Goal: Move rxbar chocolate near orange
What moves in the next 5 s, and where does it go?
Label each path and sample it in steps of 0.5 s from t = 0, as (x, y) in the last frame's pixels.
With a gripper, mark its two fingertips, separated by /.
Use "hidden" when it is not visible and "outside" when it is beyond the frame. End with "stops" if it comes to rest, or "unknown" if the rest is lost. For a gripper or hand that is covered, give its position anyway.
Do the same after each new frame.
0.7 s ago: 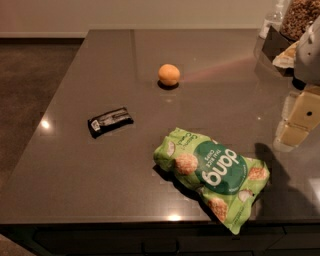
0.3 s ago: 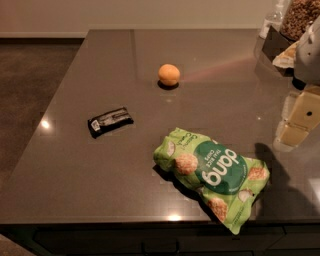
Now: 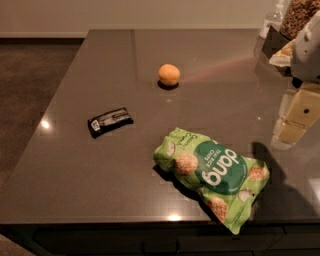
black chocolate rxbar: (110, 122) (110, 122) (110, 122) (110, 122) (110, 122) (110, 122) (110, 122) (110, 123) (110, 124) (112, 123) (118, 112)
robot gripper: (279, 147)/(283, 114) (239, 141)/(239, 111) (204, 138)/(203, 109) (169, 136)/(168, 109) (144, 137)/(142, 111) (134, 140)/(131, 113) (126, 142)/(123, 114) (120, 142)/(117, 117) (115, 139)/(113, 122) (115, 132)/(114, 122) (121, 120)/(120, 111)

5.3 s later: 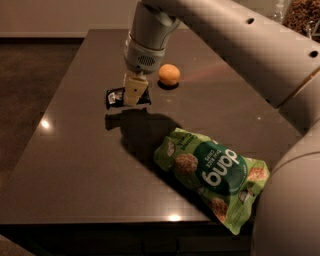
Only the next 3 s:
black chocolate rxbar: (128, 97) (145, 85) (161, 80) (175, 80) (183, 84) (185, 87) (183, 92)
robot gripper: (130, 104)/(129, 95) (146, 93)/(145, 84) (161, 88)/(161, 79) (175, 89)/(174, 79) (184, 91)/(183, 83) (186, 95)/(185, 84) (184, 101)/(184, 83)

